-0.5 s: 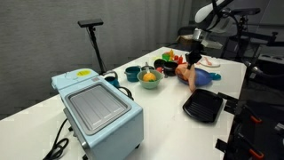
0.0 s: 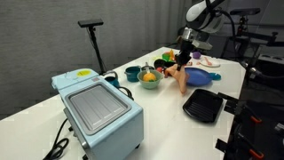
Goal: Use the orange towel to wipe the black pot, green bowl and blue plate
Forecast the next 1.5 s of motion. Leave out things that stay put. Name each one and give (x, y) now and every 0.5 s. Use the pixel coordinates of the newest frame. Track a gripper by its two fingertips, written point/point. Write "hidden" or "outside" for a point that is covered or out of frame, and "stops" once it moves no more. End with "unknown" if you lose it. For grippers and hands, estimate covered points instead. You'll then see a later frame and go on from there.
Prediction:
orange towel: (178, 76) (170, 90) (167, 100) (166, 101)
gripper: (179, 70)/(179, 70) (172, 83)/(172, 83) (163, 95)/(163, 95) (162, 102)/(161, 102)

